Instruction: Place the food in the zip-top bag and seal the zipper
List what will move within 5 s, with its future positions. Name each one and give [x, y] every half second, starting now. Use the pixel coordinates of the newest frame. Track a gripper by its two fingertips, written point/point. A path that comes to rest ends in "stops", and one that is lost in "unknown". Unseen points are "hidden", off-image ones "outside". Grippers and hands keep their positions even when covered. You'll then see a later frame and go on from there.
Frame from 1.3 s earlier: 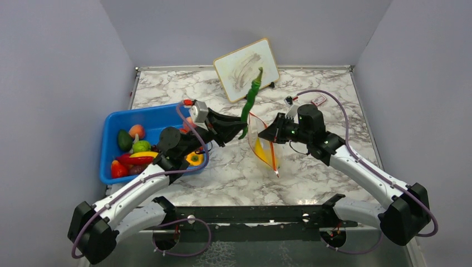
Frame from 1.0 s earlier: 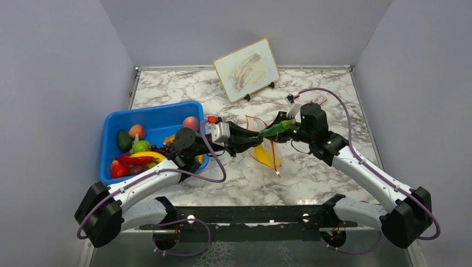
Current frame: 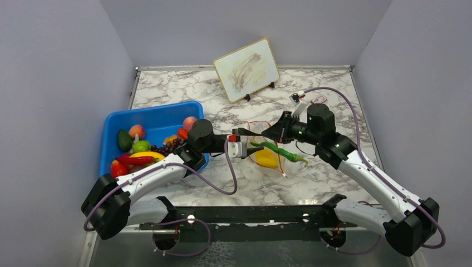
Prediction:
robot's left gripper: [264, 136]/[264, 147] [265, 148]/[263, 164] [267, 162]/[261, 177] [272, 168]/[266, 180] [273, 164]/[272, 166] [273, 140]/[273, 142] [267, 131]/[268, 132] [257, 129]/[267, 137] [244, 122]/[254, 128] [245, 137]/[257, 144] [248, 134]/[261, 139]

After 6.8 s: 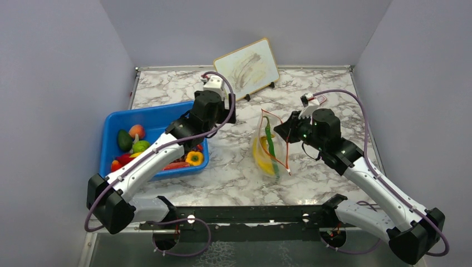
pink peach: hidden [191, 124] [191, 124] [191, 124] [191, 124] [190, 122] [187, 115] [201, 119] [228, 122] [257, 129] [261, 137]
yellow bananas: [264, 155] [264, 155] [267, 156] [272, 155] stops
robot's left gripper: [215, 107]/[235, 109] [182, 119]/[199, 113] [180, 120]/[191, 115] [182, 127]/[197, 121] [186, 126]/[196, 122] [183, 123]/[193, 120] [179, 118]/[190, 114] [192, 119]/[202, 117] [220, 120]/[228, 122] [251, 126]/[256, 130] [253, 135]/[260, 138]
robot's right gripper: [275, 128]/[276, 128] [275, 128]/[276, 128] [277, 128]/[277, 128] [278, 129]/[279, 128] [279, 129]/[279, 129] [276, 134]/[276, 134] [269, 132]/[270, 132] [267, 130]/[268, 130] stops

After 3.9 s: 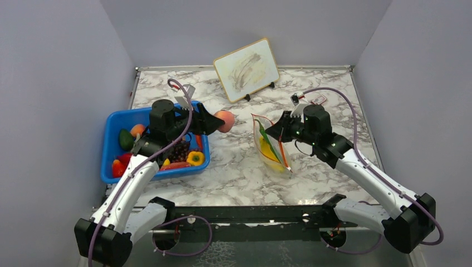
pink peach: [224, 121] [257, 128] [262, 136] [260, 144] [268, 152] [274, 160] [278, 163] stops
yellow bananas: [271, 154] [271, 154] [272, 155] [274, 159] [272, 158] [263, 153] stops
robot's left gripper: [216, 120]/[224, 121] [248, 124]/[254, 128] [253, 134]/[260, 137] [251, 140]/[259, 143] [248, 134]/[261, 140] [232, 127]/[248, 133] [196, 119]/[208, 119] [185, 124]/[193, 121] [190, 131]/[196, 129] [194, 131]/[200, 129] [194, 131]/[197, 130]

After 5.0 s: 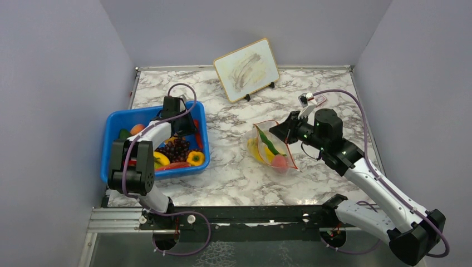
red-orange carrot: [198, 136] [197, 136] [193, 128] [194, 118] [223, 119] [258, 130] [270, 142] [268, 151] [266, 160] stops
robot's left gripper: [194, 131]/[197, 130] [194, 132]/[197, 131] [190, 126]/[193, 125] [189, 115]/[192, 114] [221, 119]/[224, 119] [258, 129]/[260, 130] [270, 135]/[272, 138] [262, 135]/[270, 144] [255, 130]/[265, 139] [220, 126]/[239, 132] [182, 120]/[204, 118]

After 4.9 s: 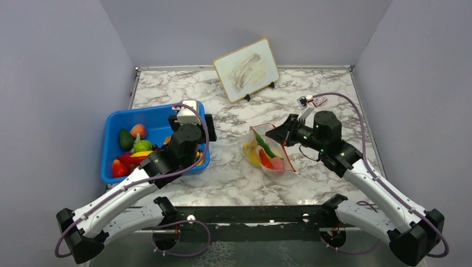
bunch of dark red grapes: [172, 148] [174, 149] [176, 150] [176, 150] [176, 150] [176, 150] [176, 149] [176, 148] [176, 147] [178, 136] [183, 120]
robot's left gripper: [190, 122]/[212, 121] [169, 125]/[190, 119] [173, 144]/[190, 132] [174, 154]/[190, 141] [179, 152]/[191, 142] [182, 144]/[188, 140] [177, 145]/[189, 136] [180, 146]/[192, 137] [183, 139]/[188, 136] [184, 130]/[188, 129] [189, 114]/[192, 113]

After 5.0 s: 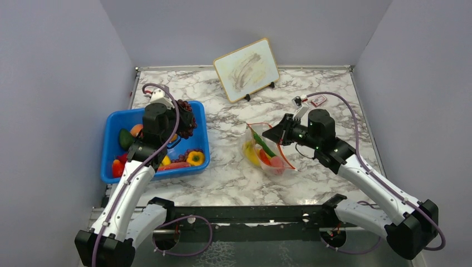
green chili pepper: [262, 143] [260, 141] [259, 140] [259, 140] [259, 140] [260, 141] [260, 141] [259, 139] [258, 137] [258, 134] [257, 132]
pink peach: [276, 164] [274, 164] [271, 164] [271, 164] [270, 165] [269, 167] [268, 167] [268, 163] [268, 159] [268, 154] [268, 150]
red-orange carrot: [266, 159] [265, 158] [263, 157] [263, 157] [263, 158] [262, 159] [261, 159] [262, 156] [262, 154] [263, 151] [263, 149]
bunch of dark red grapes: [183, 119] [194, 113] [236, 117] [255, 117] [264, 119] [257, 126] [254, 131] [257, 134] [261, 137] [264, 140] [267, 143]
clear zip-top bag with red zipper: [265, 149] [264, 147] [263, 145] [263, 145] [263, 145] [262, 144] [261, 143] [262, 141] [263, 139] [263, 137] [264, 135]
yellow bananas: [252, 152] [252, 151] [253, 150] [253, 150] [253, 150] [254, 149] [255, 148] [254, 144] [254, 141] [253, 137] [252, 133]
robot's left gripper: [189, 114]/[192, 113] [200, 107]/[203, 107] [238, 111]/[240, 111] [266, 113]/[268, 113] [261, 122]/[263, 123] [256, 130]/[259, 131] [253, 139]/[261, 141] [237, 124]/[251, 128] [241, 130]/[253, 134] [247, 135]/[253, 138] [251, 129]/[251, 129]
robot's right gripper: [263, 133]/[264, 133] [259, 131]/[260, 131] [257, 126]/[257, 126] [257, 125]/[257, 126] [257, 125]/[258, 125] [258, 124]/[259, 124] [259, 123]/[259, 123] [260, 122]/[260, 122] [260, 121]/[261, 121] [262, 119]/[263, 119] [266, 121]/[271, 121]

